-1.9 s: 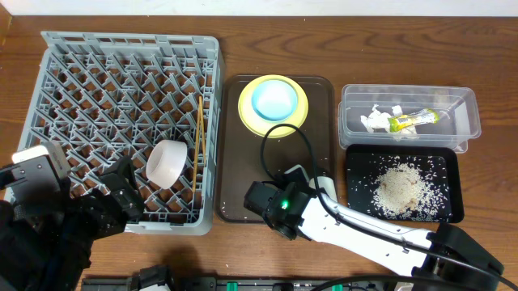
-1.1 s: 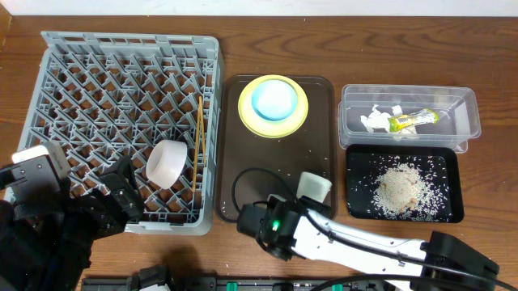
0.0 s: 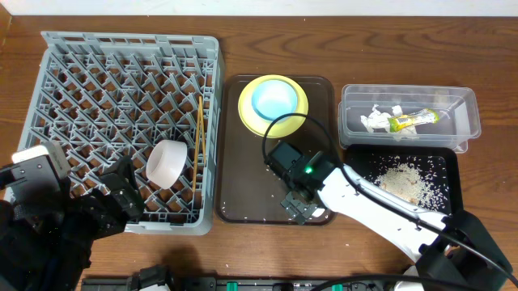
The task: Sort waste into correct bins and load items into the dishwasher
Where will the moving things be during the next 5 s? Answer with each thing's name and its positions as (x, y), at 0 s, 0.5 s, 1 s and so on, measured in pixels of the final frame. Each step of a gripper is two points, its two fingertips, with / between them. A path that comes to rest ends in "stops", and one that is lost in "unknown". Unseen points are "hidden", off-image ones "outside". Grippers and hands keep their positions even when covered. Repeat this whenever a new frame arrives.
white cup: (311, 200) (306, 198) (301, 196) (299, 192) (304, 177) (301, 181) (296, 188) (290, 193) (280, 197) (288, 196) (300, 188)
robot's right gripper: (299, 209)/(326, 182) (300, 219)/(328, 194) (299, 221)/(321, 211) (297, 222)/(317, 212) (303, 199)/(325, 189) (297, 207)/(316, 197) (294, 204)/(320, 190) (297, 198)/(334, 186) (299, 214)/(328, 204) (282, 222)/(309, 208) (286, 205)/(314, 204)

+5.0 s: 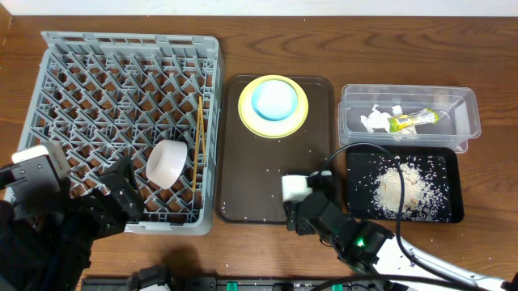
white cup: (300, 188) (298, 185) (291, 177) (281, 175) (286, 177) (289, 179) (296, 178) (290, 173) (282, 169) (286, 170) (279, 167)
robot's right gripper: (286, 206)/(314, 204) (292, 205)/(319, 207) (282, 203)/(308, 201) (280, 202)/(308, 198) (271, 196)/(304, 199) (269, 191)/(302, 196) (282, 196)/(315, 201) (274, 193)/(308, 198) (272, 188)/(307, 186) (267, 187)/(301, 184) (267, 181)/(301, 172)

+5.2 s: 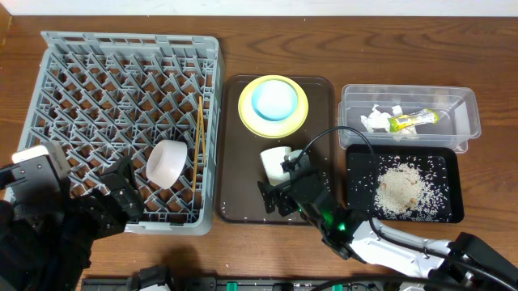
white cup: (278, 166) (279, 166) (279, 165) (281, 165) (280, 164) (280, 164) (282, 164) (283, 165) (279, 164) (280, 162) (287, 158)
robot's right gripper: (260, 184)/(293, 171) (264, 189)/(296, 175) (268, 185)/(299, 181) (276, 189)/(304, 185) (267, 188)/(299, 193) (261, 173)/(294, 182) (265, 176)/(301, 182) (266, 182)/(301, 181) (268, 182)/(298, 179) (273, 178)/(291, 176) (282, 180)/(303, 173)

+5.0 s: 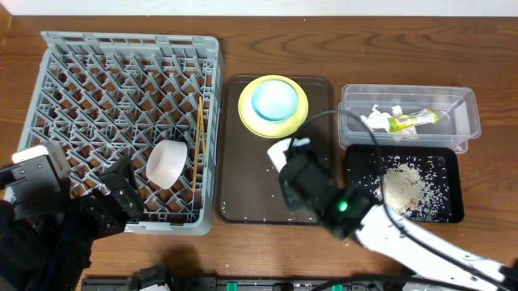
white cup: (287, 158) (241, 108) (203, 88) (190, 111) (191, 107) (190, 111) (190, 115) (189, 119) stops
robot's right gripper: (282, 180)/(303, 173) (260, 117)/(282, 107) (205, 112)/(224, 100) (202, 130)/(219, 116) (199, 124)/(216, 110) (193, 124)/(214, 101) (217, 103)/(217, 103) (200, 109)/(200, 109) (190, 109)/(194, 105) (247, 97)/(268, 83) (256, 122)/(265, 115)

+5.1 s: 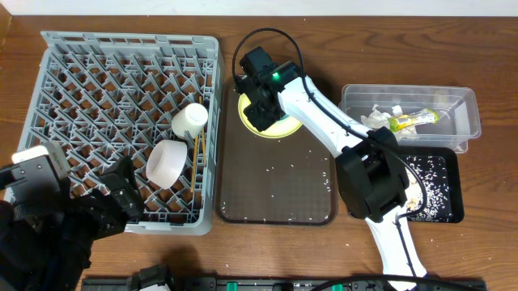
light blue bowl: (274, 99) (277, 100) (188, 22) (179, 27) (181, 46) (182, 60) (197, 86) stops
robot's right gripper: (258, 122)/(265, 118) (257, 109)/(257, 109) (184, 22)/(184, 22) (169, 61)/(169, 61) (174, 66)/(174, 66) (186, 56)/(186, 56) (190, 64)/(190, 64) (253, 50)/(271, 54) (261, 105)/(282, 98) (246, 141)/(262, 131) (260, 128)/(260, 128)

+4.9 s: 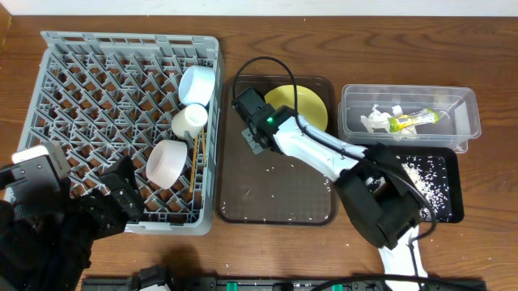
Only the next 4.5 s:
yellow plate: (293, 116) (203, 84) (125, 74) (134, 95) (146, 78) (148, 91) (148, 102) (146, 105) stops
robot's right gripper: (263, 133)/(263, 133) (197, 32)/(197, 32) (127, 81)/(127, 81) (135, 97)/(135, 97) (149, 81)/(149, 81) (141, 92)/(145, 93) (166, 67)/(186, 75) (291, 104)/(331, 98) (323, 132)/(362, 118) (324, 131)/(364, 117)

